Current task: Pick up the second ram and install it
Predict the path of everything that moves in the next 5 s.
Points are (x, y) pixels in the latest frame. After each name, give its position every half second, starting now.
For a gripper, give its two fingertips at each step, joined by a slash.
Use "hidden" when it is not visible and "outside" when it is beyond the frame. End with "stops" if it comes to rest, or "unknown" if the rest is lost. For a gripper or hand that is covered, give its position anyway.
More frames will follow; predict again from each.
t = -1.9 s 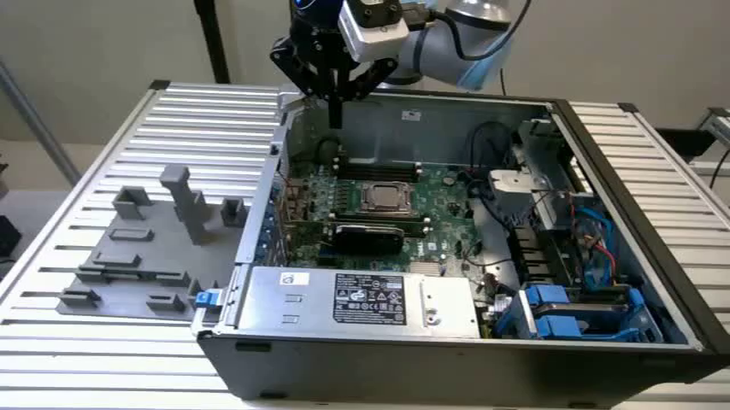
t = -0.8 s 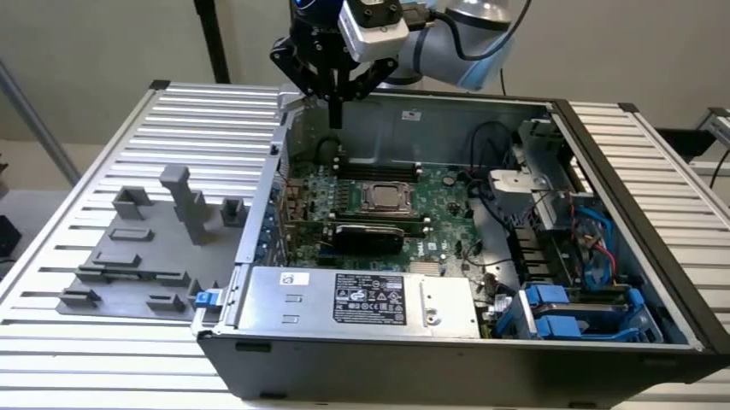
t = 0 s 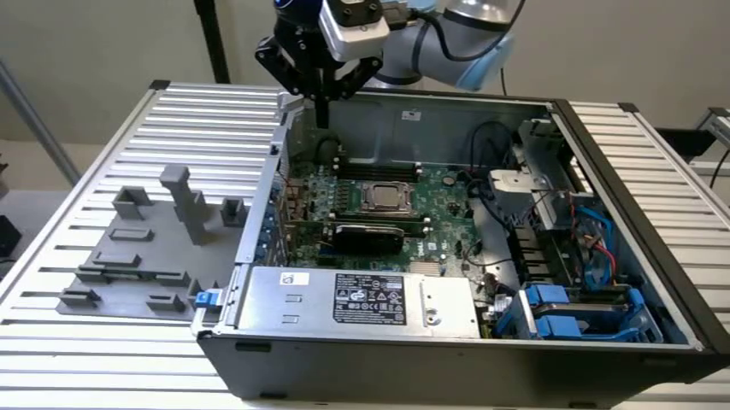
gripper: (323, 124)/(322, 124) (303, 124)/(303, 124) (283, 124)/(283, 124) (264, 124)/(263, 124) (244, 124)/(243, 124) (224, 125)/(224, 125) (204, 126)/(204, 126) (184, 129)/(184, 129) (165, 132)/(165, 132) (146, 136)/(145, 136) (134, 144)/(134, 144)

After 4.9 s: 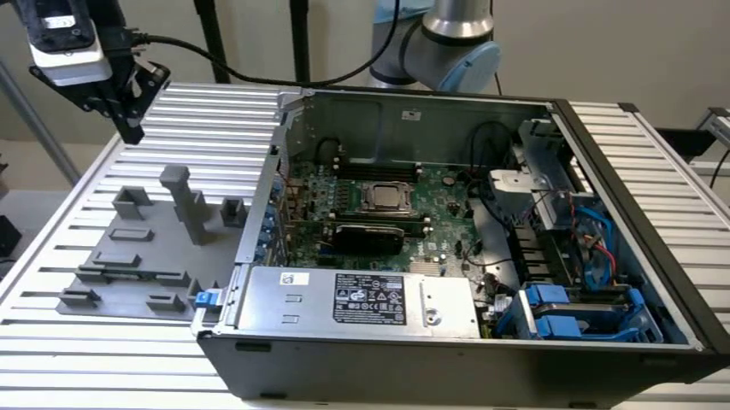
gripper: (136, 142)/(135, 142) (127, 153)/(127, 153) (118, 165)/(118, 164) (110, 173)/(109, 173) (102, 180)/(101, 180) (95, 186)/(95, 186) (95, 186)/(95, 186) (95, 186)/(95, 186) (95, 186)/(95, 186) (96, 188)/(96, 188) (97, 191)/(97, 191)

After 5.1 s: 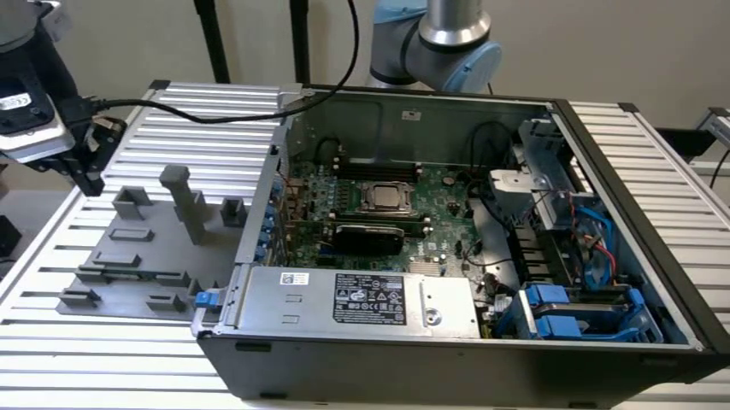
gripper: (97, 192)/(97, 192) (98, 195)/(98, 195) (99, 198)/(98, 198) (99, 200)/(99, 200) (100, 202)/(99, 202) (100, 205)/(99, 205) (101, 207)/(100, 207) (101, 209)/(100, 210) (102, 212)/(101, 212) stops

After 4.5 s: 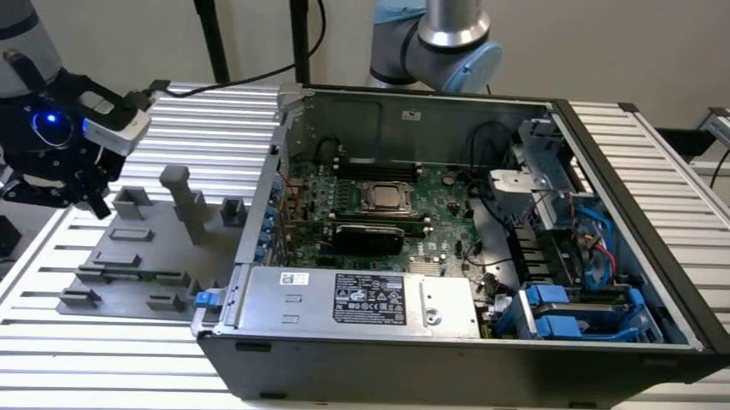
gripper: (102, 214)/(102, 214) (103, 216)/(102, 217) (104, 219)/(103, 219) (105, 221)/(105, 221) (107, 223)/(106, 223) (108, 225)/(108, 225) (110, 226)/(109, 226) (111, 227)/(111, 227) (112, 228)/(112, 229) (112, 232)/(111, 232) (112, 237)/(112, 237)

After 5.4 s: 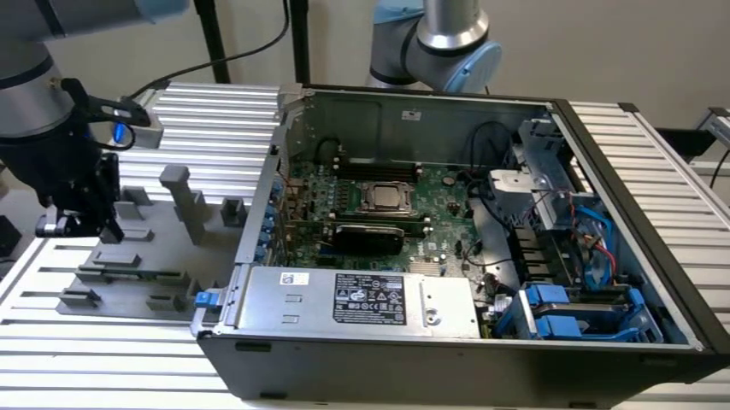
gripper: (114, 241)/(114, 241) (120, 245)/(120, 246) (125, 252)/(124, 252) (127, 257)/(126, 257) (127, 260)/(127, 261) (131, 258)/(126, 270) (135, 260)/(127, 277) (137, 263)/(130, 280) stops

